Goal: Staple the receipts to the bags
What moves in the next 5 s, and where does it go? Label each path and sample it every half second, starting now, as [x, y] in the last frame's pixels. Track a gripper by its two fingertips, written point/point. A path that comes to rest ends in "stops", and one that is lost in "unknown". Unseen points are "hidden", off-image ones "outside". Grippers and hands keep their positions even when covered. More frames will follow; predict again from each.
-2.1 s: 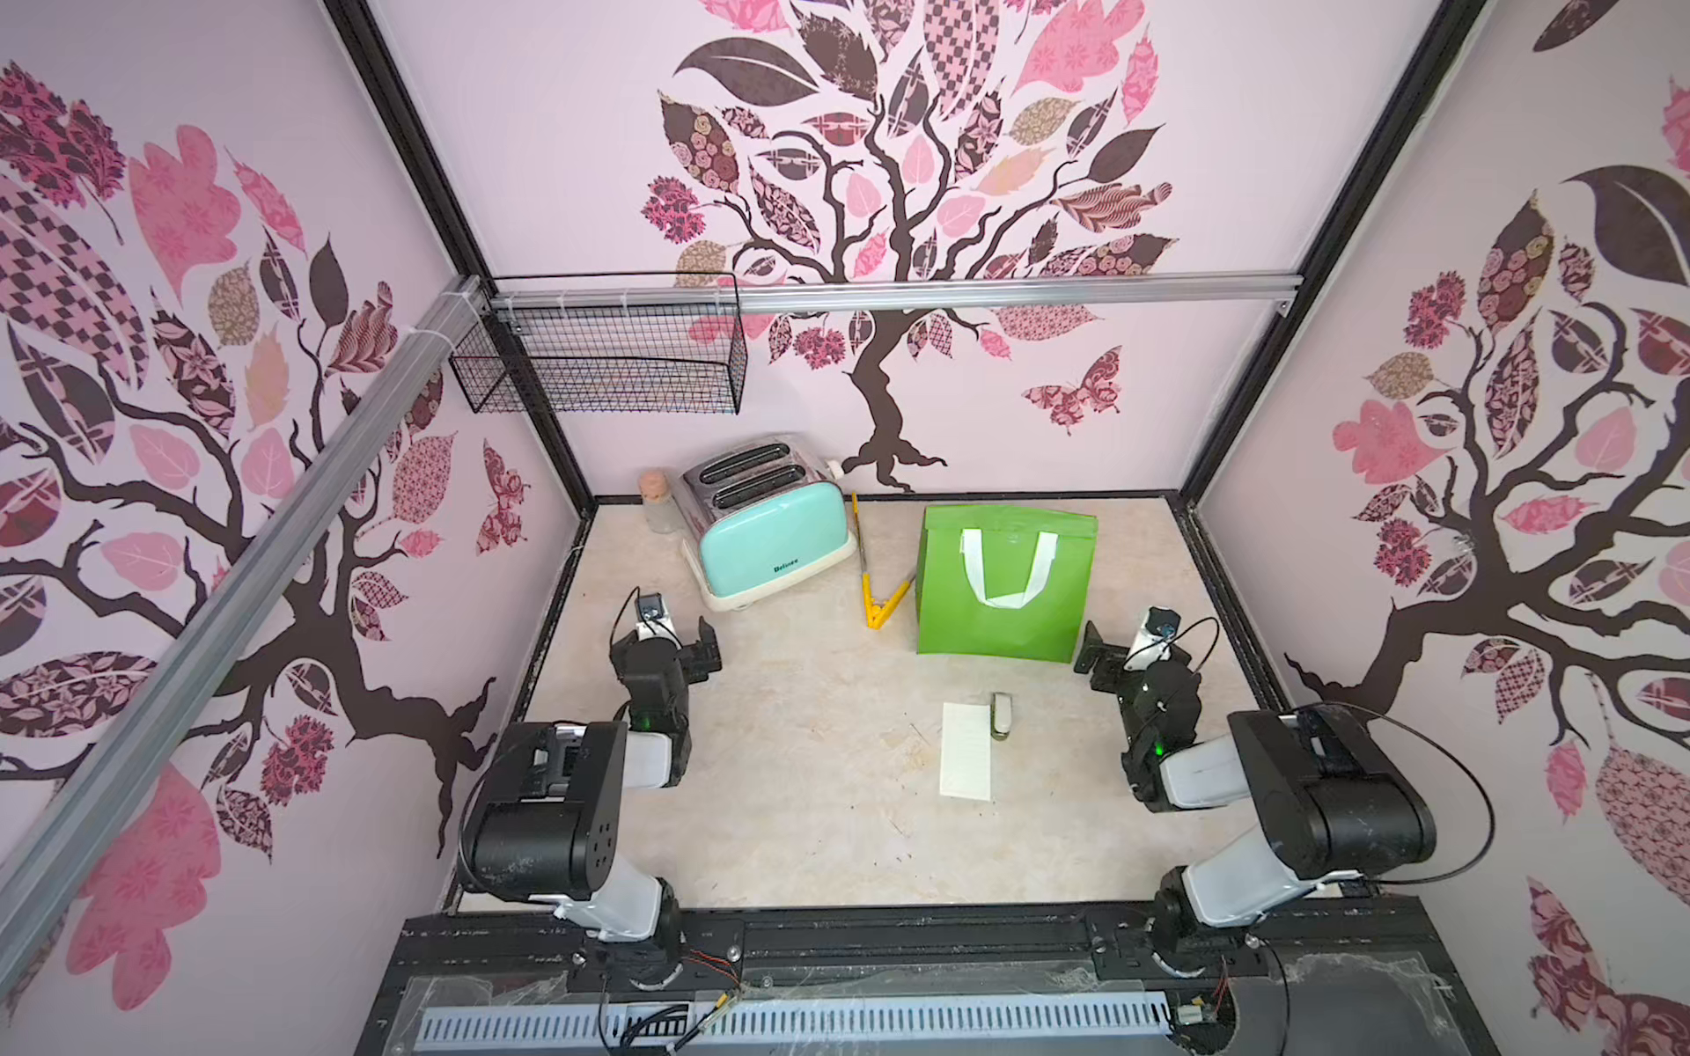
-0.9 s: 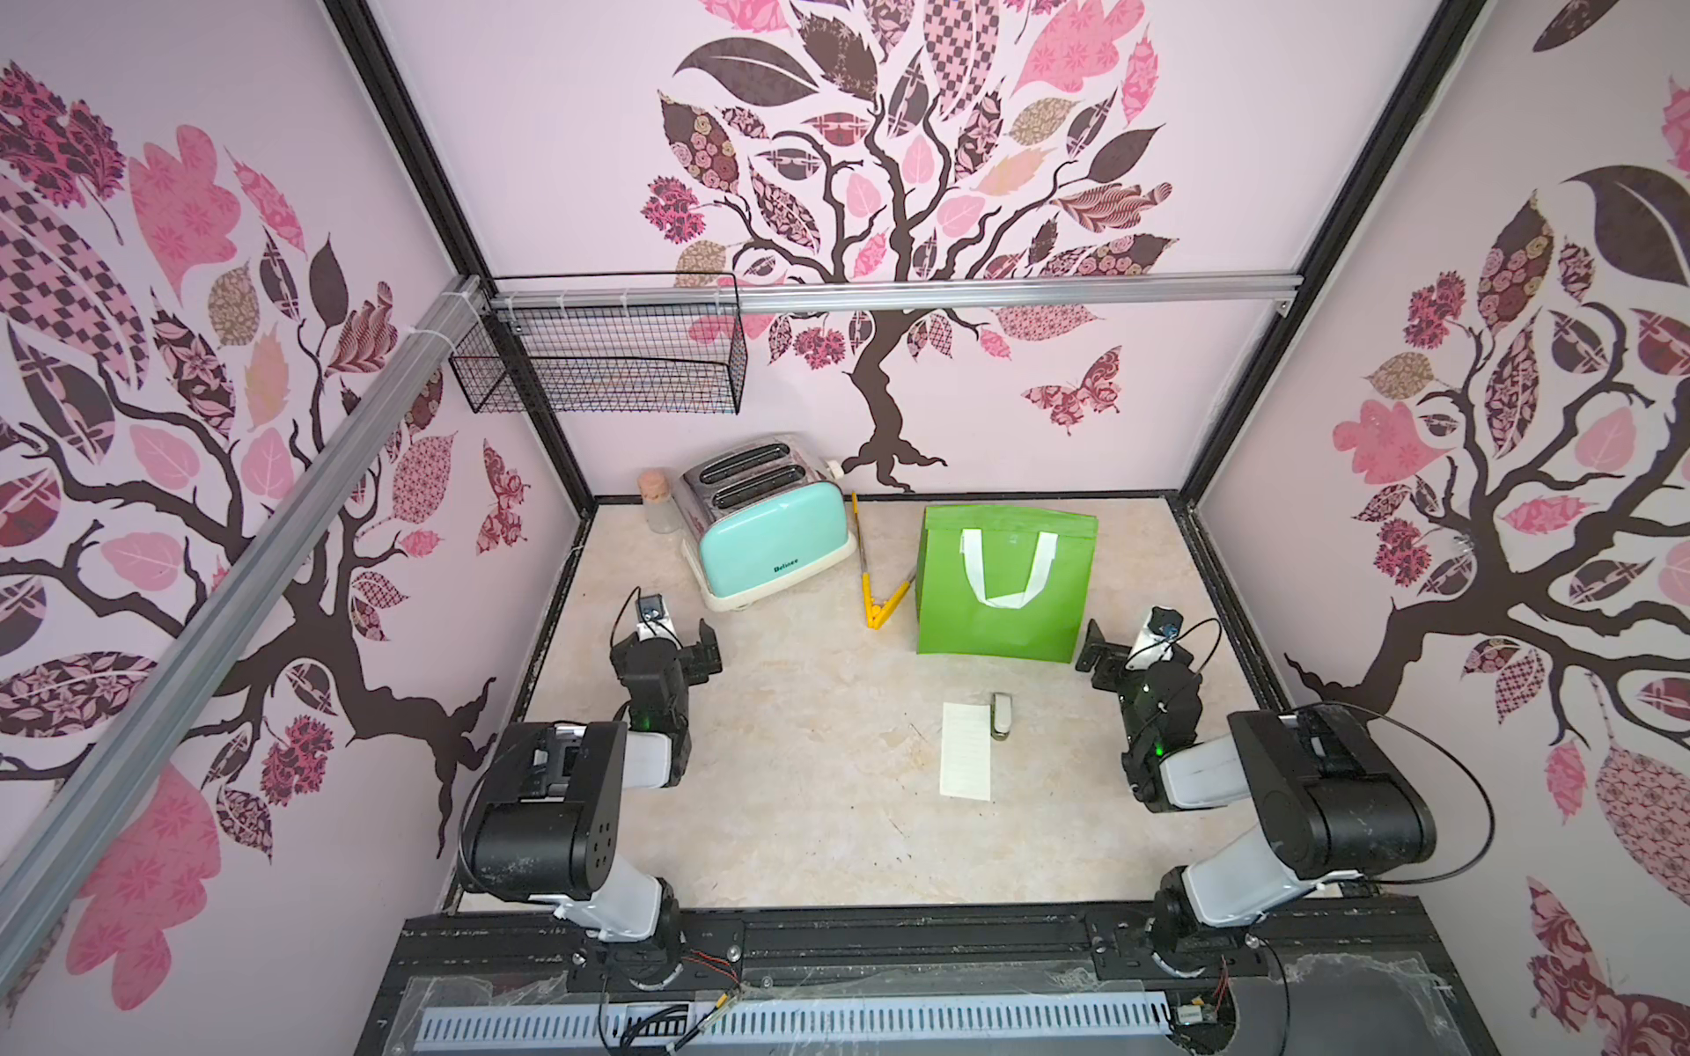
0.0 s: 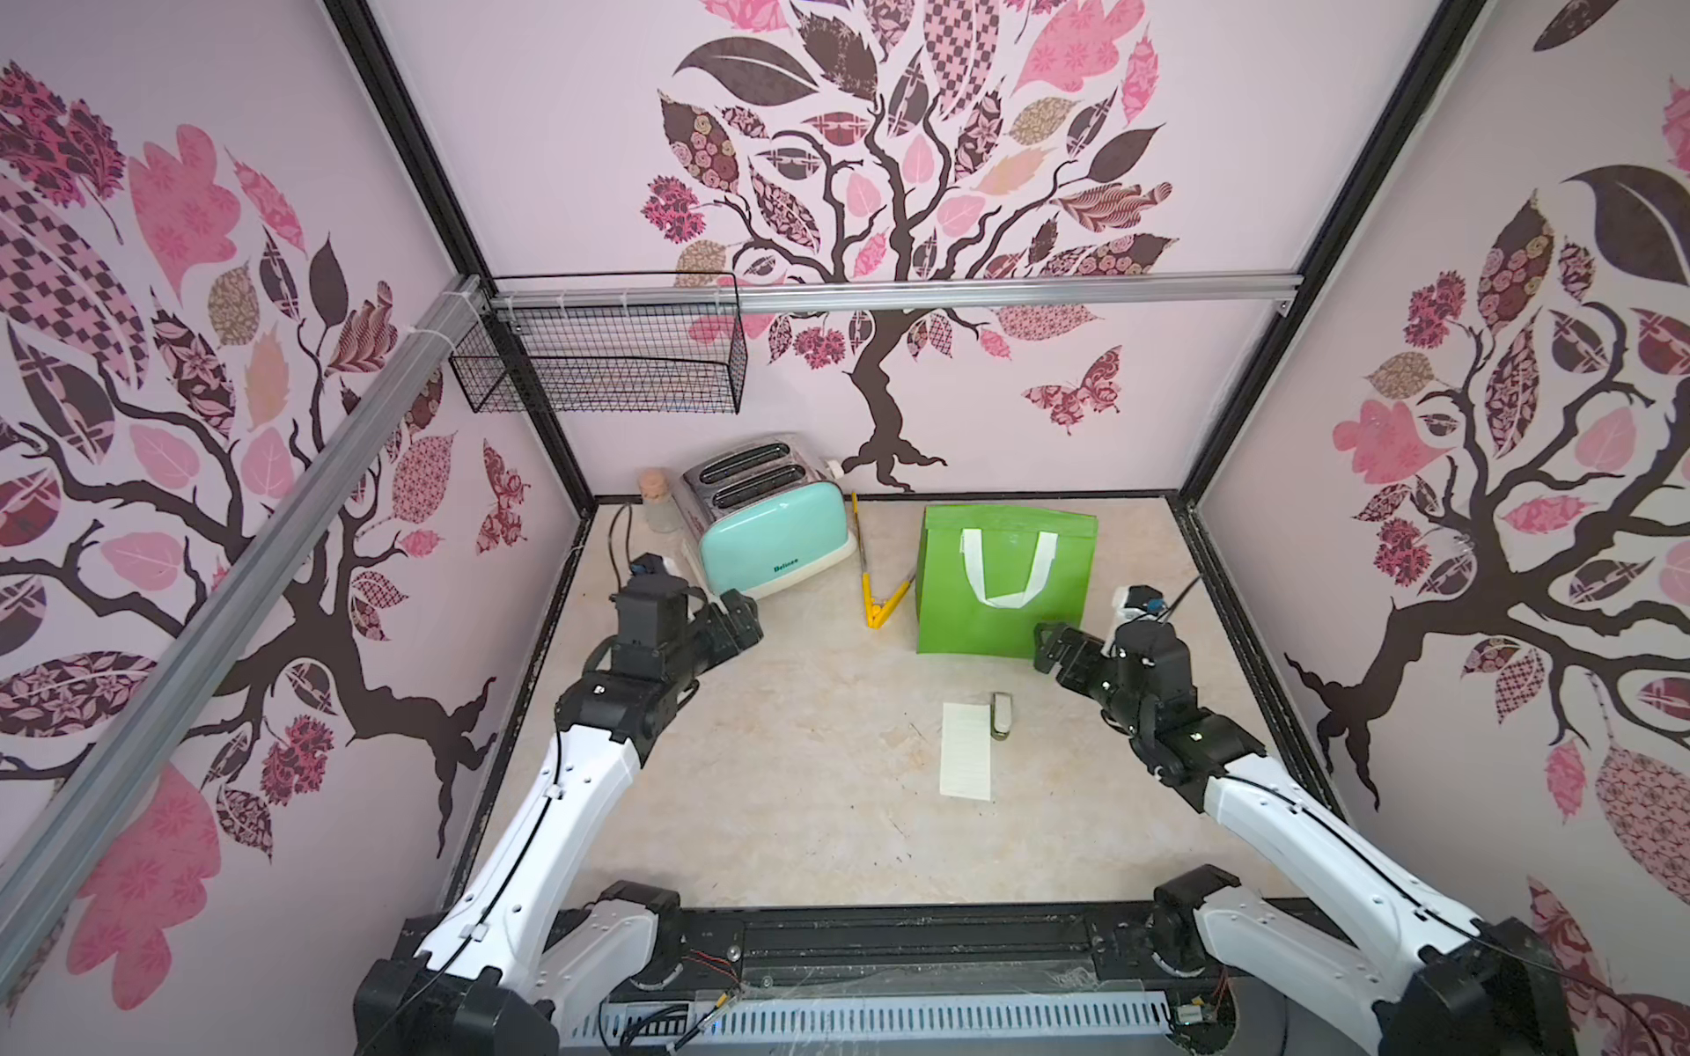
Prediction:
robot's left gripper: [692, 635]/[751, 605] [772, 710]/[835, 698] [778, 716]/[841, 706] [863, 740]/[885, 739] [925, 769]/[926, 769] [938, 768]/[940, 768] [938, 769]/[940, 769] [939, 769]/[940, 769] [937, 769]/[938, 769] [928, 764]/[929, 764] [946, 768]/[947, 768]
robot's right gripper: [1038, 628]/[1092, 651] [942, 724]/[1002, 734] [917, 725]/[977, 733] [957, 757]/[1000, 763] [955, 751]/[990, 757] [945, 747]/[974, 755] [945, 760]/[967, 773] [943, 766]/[962, 783] [939, 752]/[958, 764] [957, 749]/[988, 756] [942, 752]/[969, 755]

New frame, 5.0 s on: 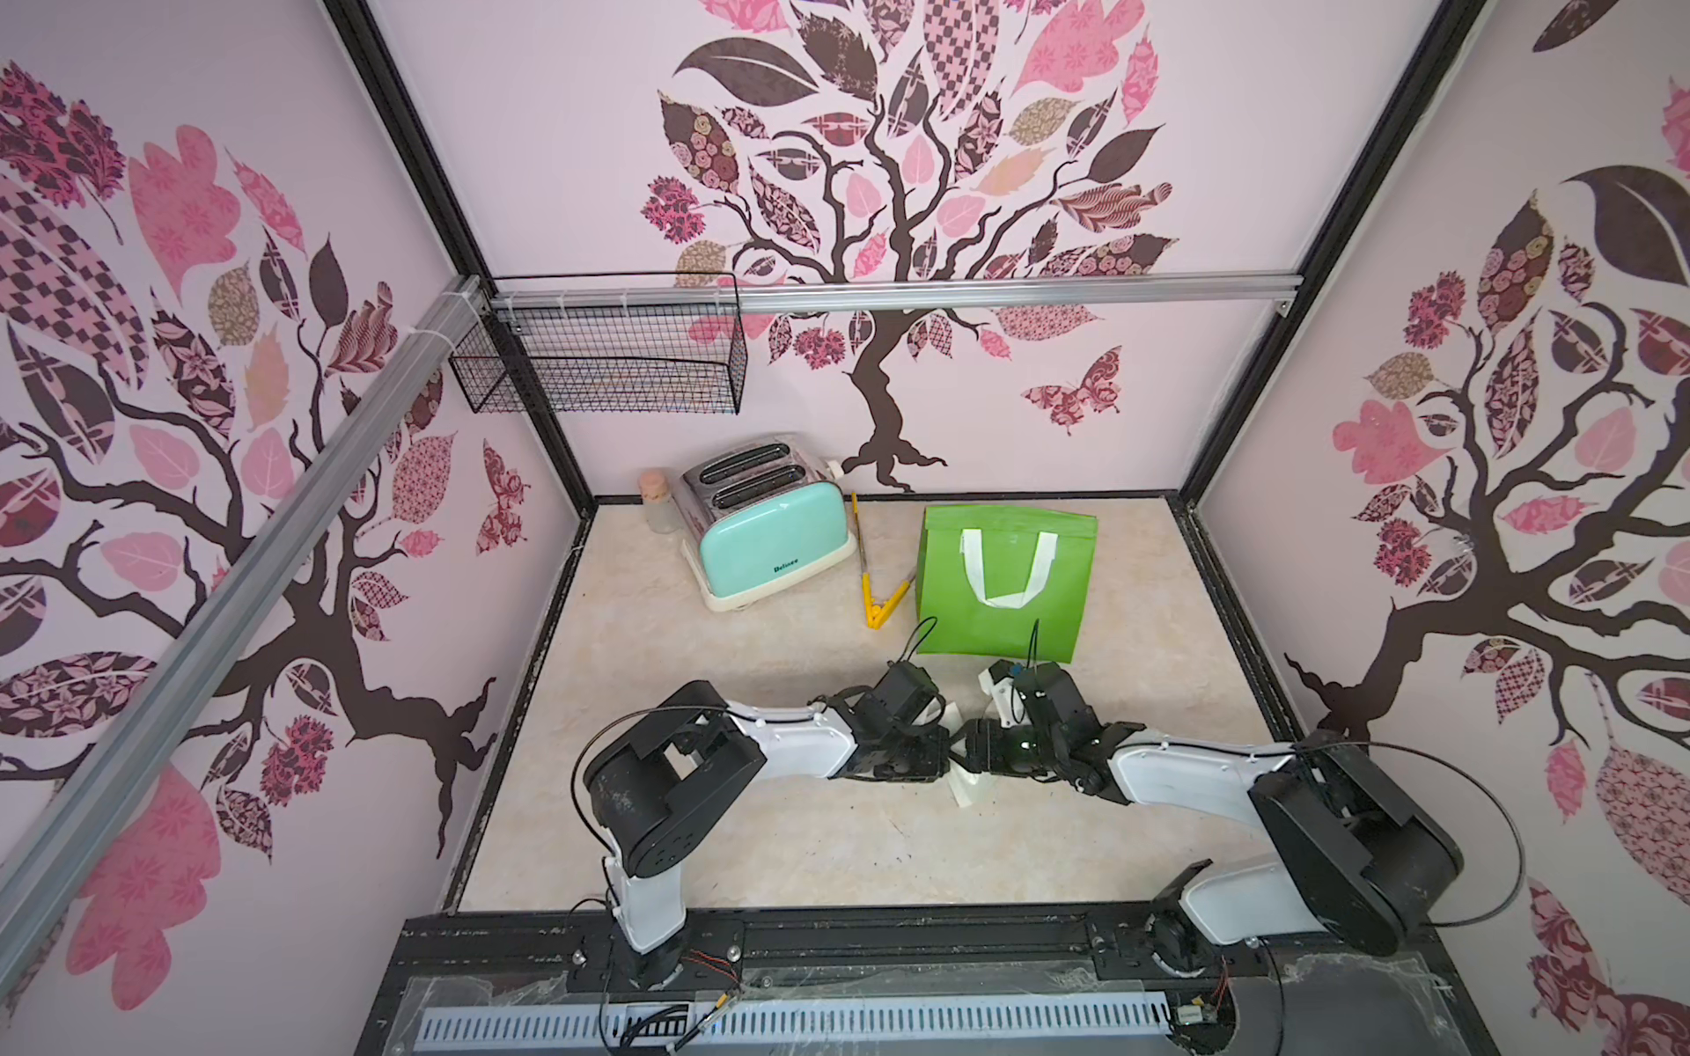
green bag with white handles: [1004, 581] [1004, 581] [1004, 581] [1004, 581] [1004, 581] [1004, 581] [1004, 581] [995, 590] [968, 618] [943, 641] [928, 637]
white paper receipt: [961, 758] [953, 763] [951, 746] [946, 723] [948, 712] [946, 707] [937, 692] [921, 677] [920, 674] stops
robot's left gripper: [946, 768]/[947, 768] [943, 767]/[945, 767] [912, 715]/[935, 710] [928, 715]/[947, 708] [940, 728]/[948, 724] [945, 734]/[947, 733] [925, 706]/[926, 706] [906, 693]/[907, 693] [902, 694]/[903, 695] [908, 680]/[909, 680] [911, 658]/[912, 658]
robot's right gripper: [943, 752]/[970, 755] [953, 769]/[961, 770] [959, 763]/[959, 763] [947, 733]/[948, 733] [946, 718]/[949, 719] [944, 713]/[958, 716] [993, 600]/[1047, 619] [1049, 480]/[1100, 510] [1003, 519]/[1045, 541] [942, 557]/[983, 577] [977, 544]/[1031, 566]

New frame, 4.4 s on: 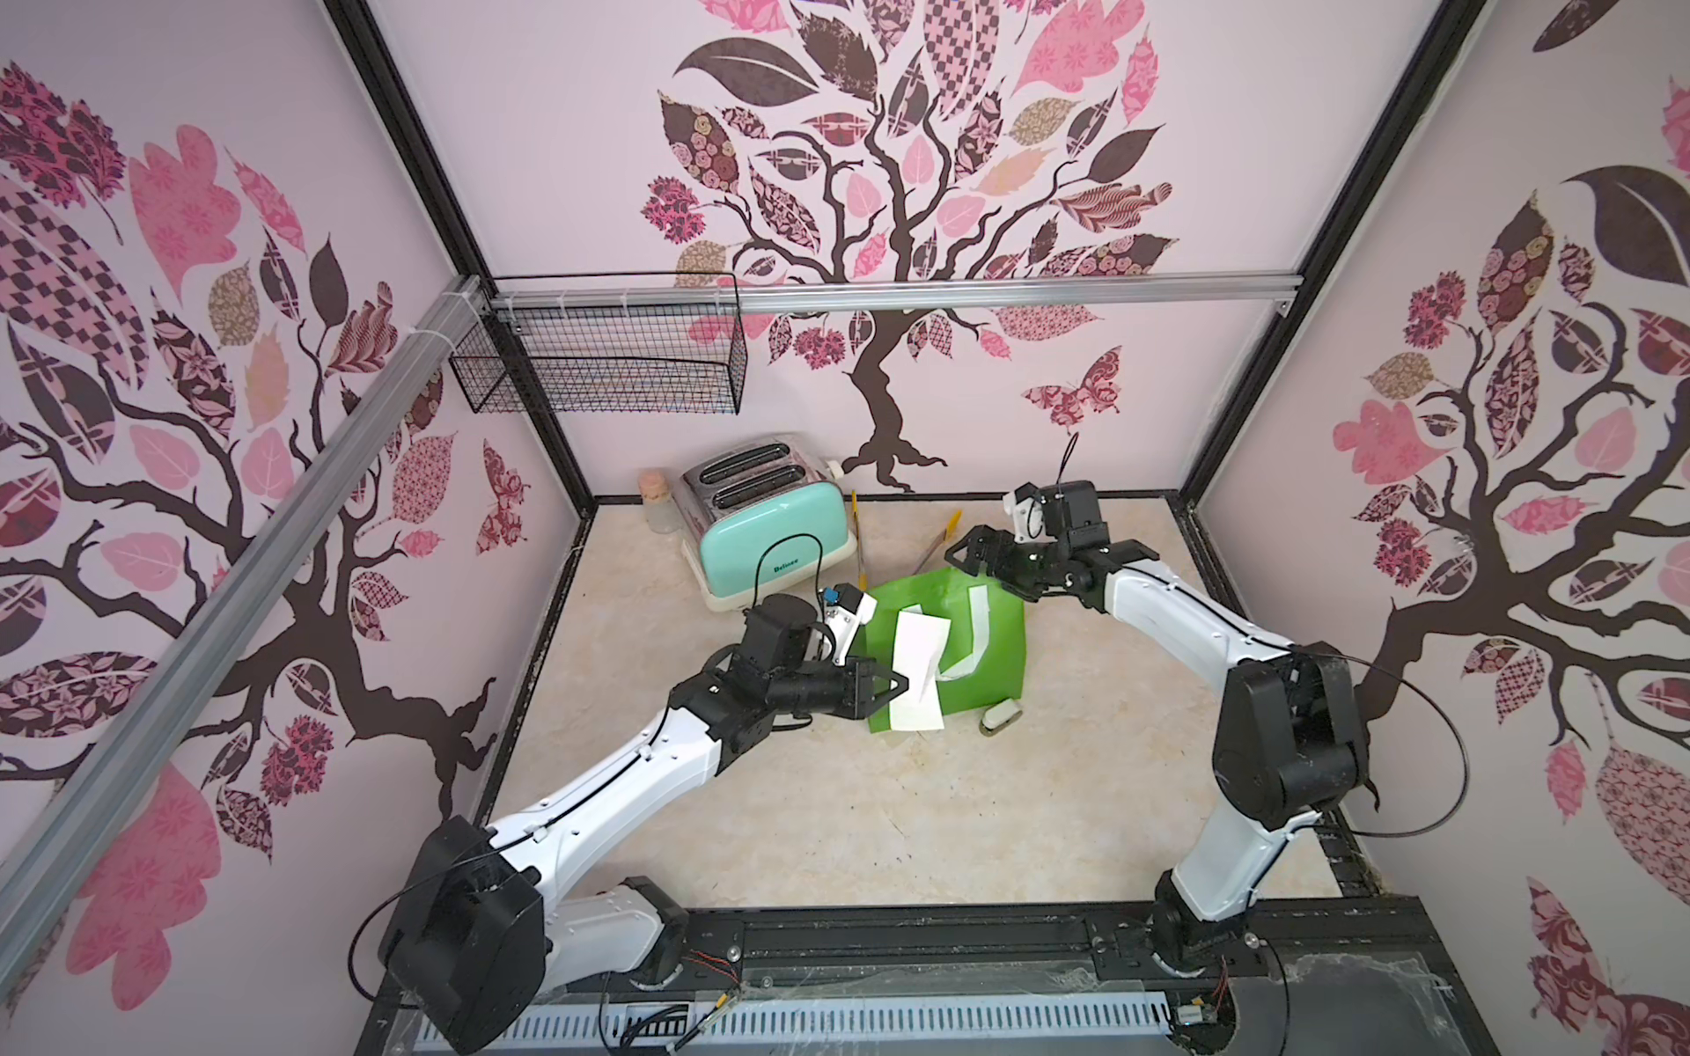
green bag with white handles: [945, 642] [930, 637] [915, 633] [900, 628] stops
white paper receipt: [919, 671] [920, 662] [921, 653] [922, 644] [919, 644] [919, 644] [916, 644] [916, 644] [916, 644] [914, 642] [909, 631]
small grey stapler: [1001, 715] [1001, 716] [1001, 717] [1001, 718] [1001, 718] [1006, 726] [1014, 734] [1014, 734] [1015, 733] [1019, 691] [1009, 567]
robot's left gripper: [906, 685]/[907, 685] [909, 660]/[910, 660] [912, 659]/[913, 659] [911, 661]/[912, 661] [910, 659]/[911, 659] [910, 658]/[911, 658] [908, 659]/[910, 659] [909, 659]/[910, 659] [908, 659]/[910, 659] [906, 656]/[907, 656] [897, 642]/[898, 642]
robot's right gripper: [947, 554]/[988, 574] [964, 545]/[1016, 566] [1028, 669]/[1073, 695] [1007, 708]/[1048, 741] [989, 701]/[1028, 737] [998, 718]/[1023, 737] [1006, 730]/[1032, 747] [1005, 724]/[1026, 736] [1006, 729]/[1022, 737] [1018, 703]/[1032, 710] [1018, 553]/[1032, 559]

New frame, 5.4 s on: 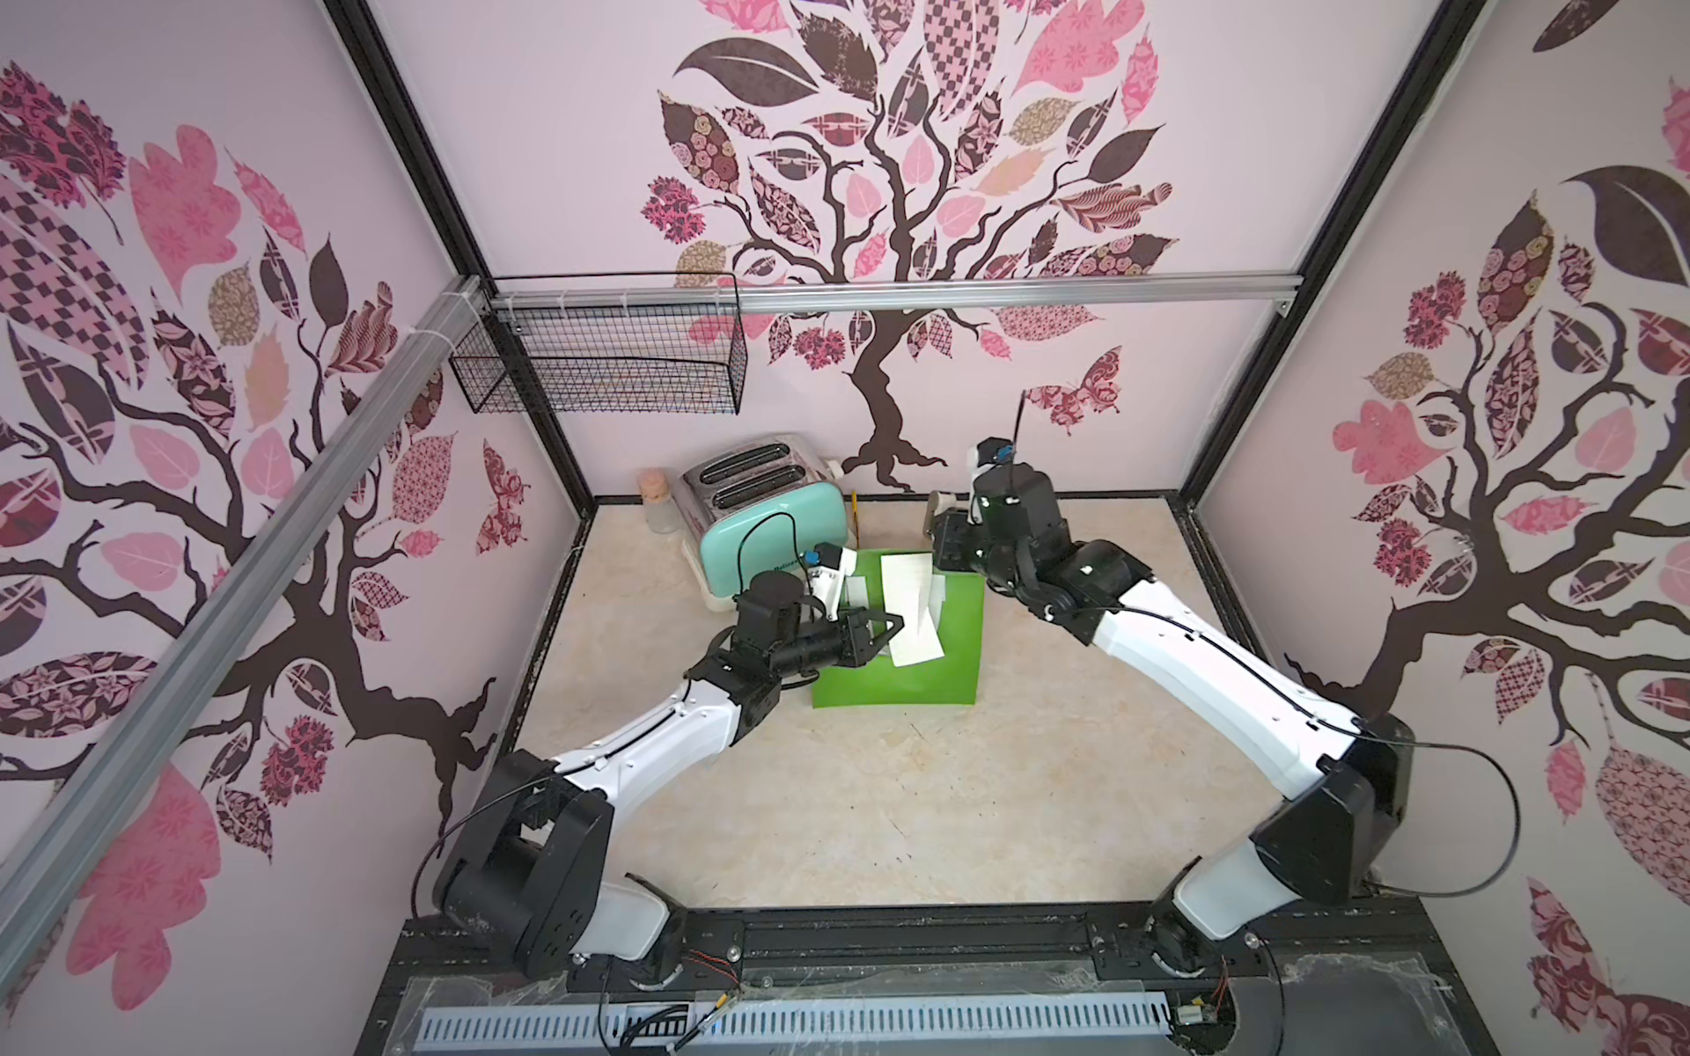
small grey stapler: [937, 520] [914, 520] [913, 527] [912, 533] [905, 531] [899, 528] [898, 533] [898, 536] hidden hidden hidden
robot's right gripper: [935, 521]/[950, 522] [909, 524]/[925, 523] [902, 524]/[917, 522] [902, 549]/[917, 548] [897, 521]/[913, 519] [893, 530]/[909, 529] [897, 532]/[912, 531] [896, 535]/[911, 534] [886, 544]/[901, 543] [887, 554]/[902, 554] [873, 565]/[904, 565]

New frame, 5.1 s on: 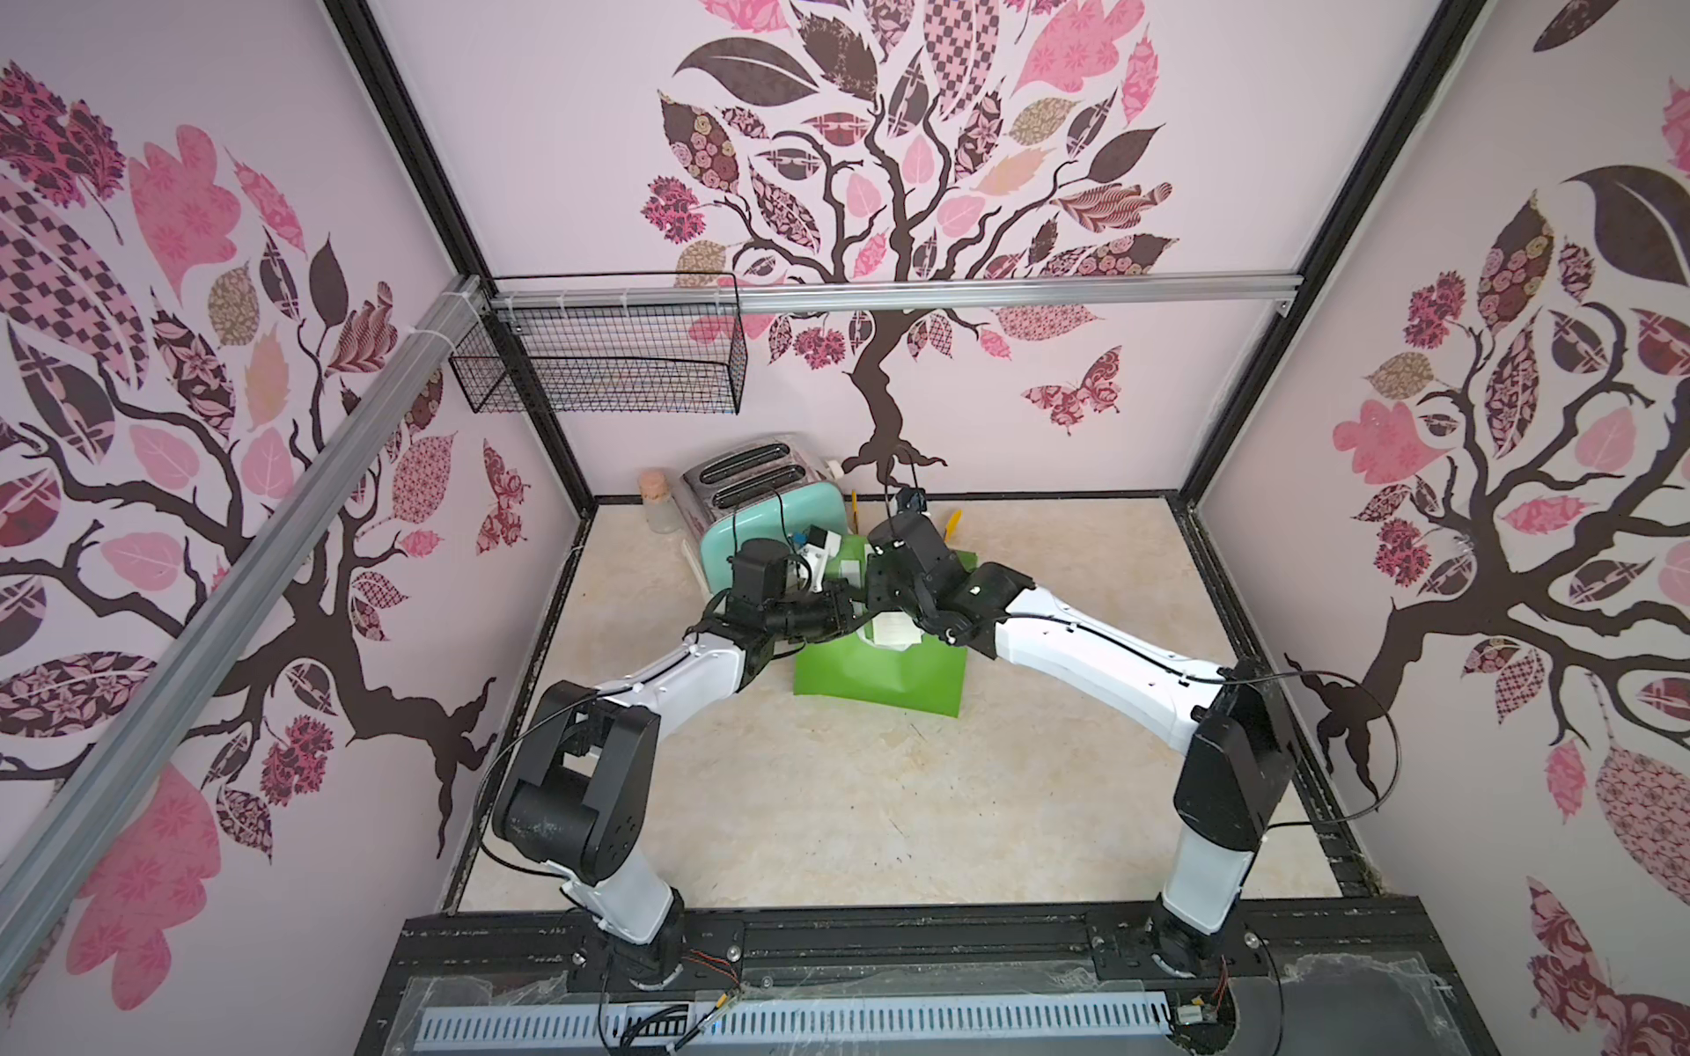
robot's right gripper: [870, 567]/[903, 566] [873, 569]/[921, 565] [886, 524]/[941, 516] [867, 516]/[915, 500] [875, 533]/[910, 519] [870, 541]/[893, 531] [871, 562]/[896, 550] [874, 562]/[898, 550] [882, 564]/[902, 554] [880, 565]/[900, 556] [878, 563]/[889, 558]

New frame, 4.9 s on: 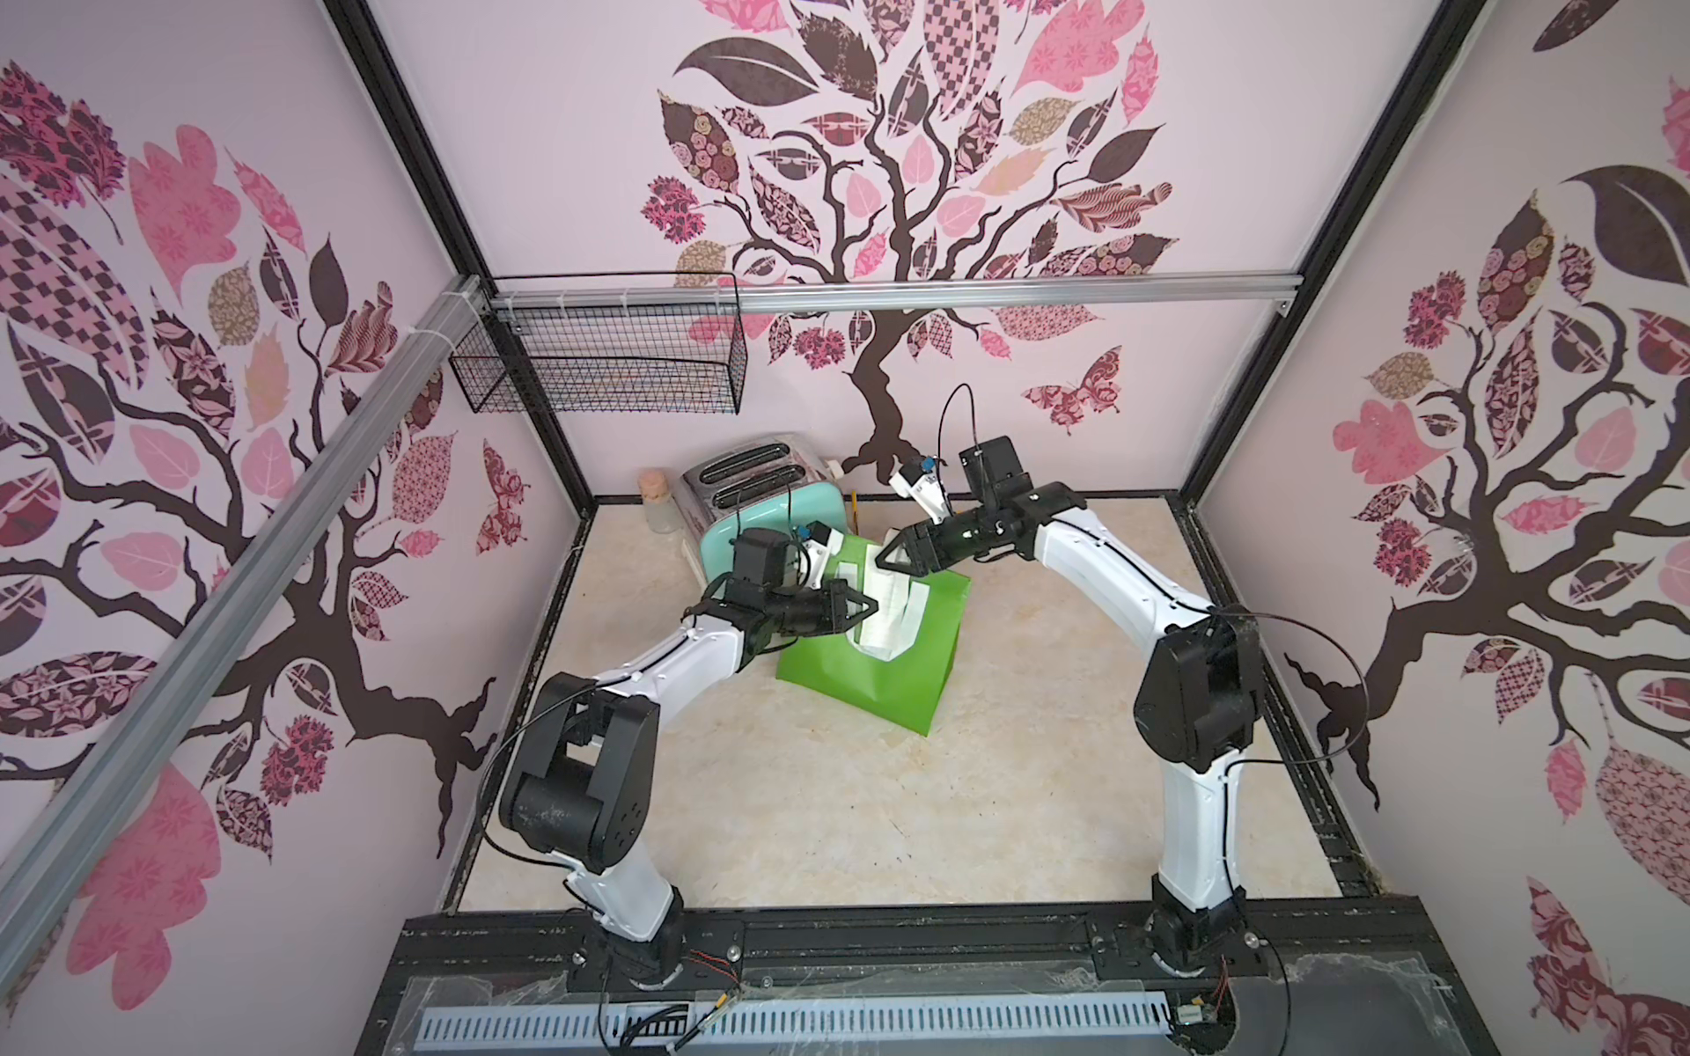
white paper receipt: [885, 602] [882, 602] [882, 604] [882, 599] [882, 599] [882, 599] [882, 599] [884, 587] [856, 632] [866, 628] [877, 607]
small grey stapler: [895, 554] [895, 554] [892, 551] [890, 528] [890, 537] [890, 541] [910, 519] [1020, 559] [1025, 706] [1011, 742] [1011, 742]
robot's left gripper: [874, 606]/[875, 605] [874, 606]/[875, 606] [873, 606]/[874, 606] [873, 607]/[874, 607] [872, 607]/[873, 607] [872, 609]/[873, 609] [872, 609]/[873, 609] [850, 603]/[876, 602] [788, 580]/[840, 577] [703, 604]/[771, 587] [589, 676]/[653, 648]
robot's right gripper: [876, 564]/[892, 556] [879, 563]/[889, 559] [875, 557]/[909, 549] [870, 513]/[915, 514] [877, 531]/[915, 535] [885, 537]/[906, 539] [901, 500]/[920, 504] [1014, 530]/[1034, 535] [1015, 706]/[1033, 710] [986, 723]/[1034, 728] [1054, 638]/[1123, 642]

